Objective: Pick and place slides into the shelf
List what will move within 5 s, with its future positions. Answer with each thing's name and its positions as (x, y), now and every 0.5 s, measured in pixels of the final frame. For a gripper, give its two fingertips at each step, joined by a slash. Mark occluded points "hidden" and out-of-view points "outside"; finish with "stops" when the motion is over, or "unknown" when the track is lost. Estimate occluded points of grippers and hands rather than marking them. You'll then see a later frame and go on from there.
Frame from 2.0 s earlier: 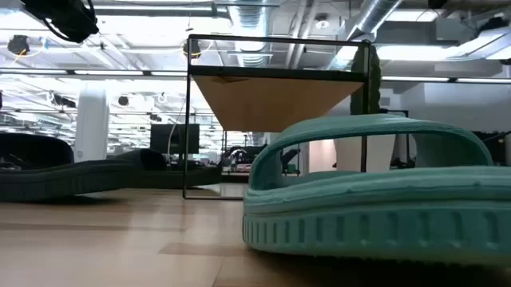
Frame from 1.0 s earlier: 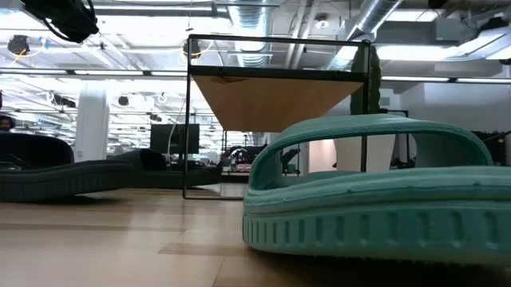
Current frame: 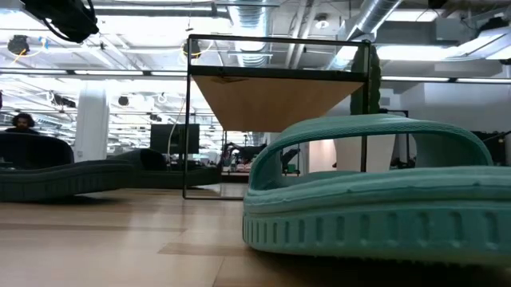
robot's left gripper: (98, 34)/(98, 34) (98, 34)/(98, 34) (98, 34)/(98, 34) (98, 34)/(98, 34) (98, 34)/(98, 34) (109, 55)/(109, 55) (103, 89)/(103, 89) (65, 119)/(65, 119) (47, 125)/(47, 125) outside (9, 149)/(9, 149)

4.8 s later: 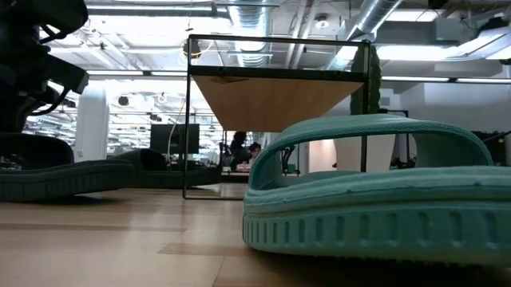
robot's left gripper: (7, 149)/(7, 149) (5, 149)/(5, 149) outside (8, 153)/(1, 156) (6, 155)/outside outside outside outside outside outside outside

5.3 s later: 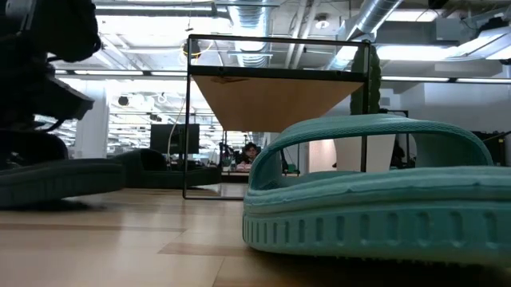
black slide sandal: (46, 171) (42, 163) (42, 150) (41, 140) (37, 145) (39, 136) (43, 124) (47, 112) (42, 120) (38, 134) (45, 146)
robot's left gripper: outside outside (5, 99)/(5, 99) (6, 88)/(6, 88) outside (1, 73)/(1, 73) (11, 62)/(11, 62) (11, 59)/(11, 59) (14, 59)/(14, 59) (19, 54)/(19, 54) (11, 68)/(11, 68)

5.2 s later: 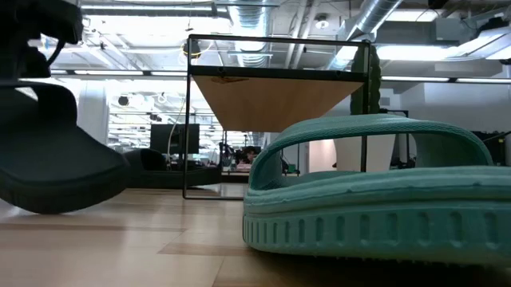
black slide sandal: (48, 151) (52, 159) (55, 167) stops
robot's left gripper: (4, 88)/(4, 88) (20, 123)/(20, 123) (27, 145)/(24, 146) (55, 150)/(52, 153) (15, 154)/(9, 156) (44, 86)/(39, 78) (57, 32)/(52, 20) (20, 102)/(16, 90) (54, 116)/(53, 107) (44, 116)/(41, 106) (48, 110)/(45, 100)

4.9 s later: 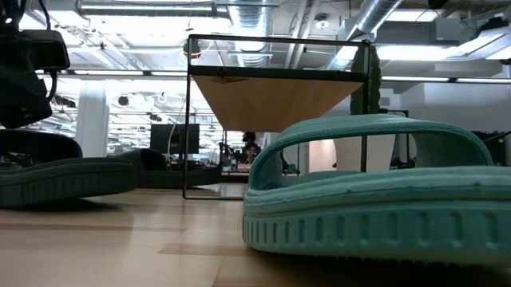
black slide sandal: (54, 171) (54, 171) (54, 171) (54, 171) (54, 171) (56, 171) (58, 170) (61, 168) (64, 149) (69, 105) (65, 61)
robot's left gripper: (47, 108)/(43, 98) (37, 150)/(34, 134) (22, 157)/(20, 139) (13, 155)/(14, 135) (15, 159)/(17, 140) (13, 164)/(13, 144) (17, 163)/(13, 149) (11, 142)/(11, 142) outside outside outside

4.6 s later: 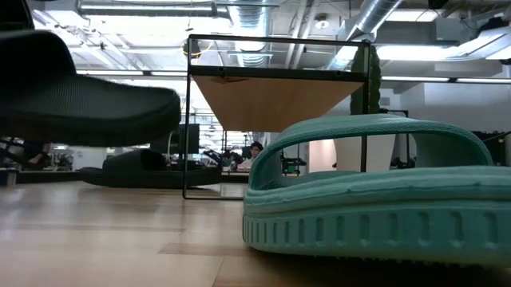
black slide sandal: (70, 96) (64, 52) (57, 9) (69, 0) (123, 0) (169, 5) (213, 33) (248, 62) hidden hidden hidden
robot's left gripper: outside outside outside outside outside outside (186, 16)/(186, 16) (227, 42)/(227, 42) (239, 62)/(239, 62) (233, 68)/(233, 68) (231, 68)/(231, 68)

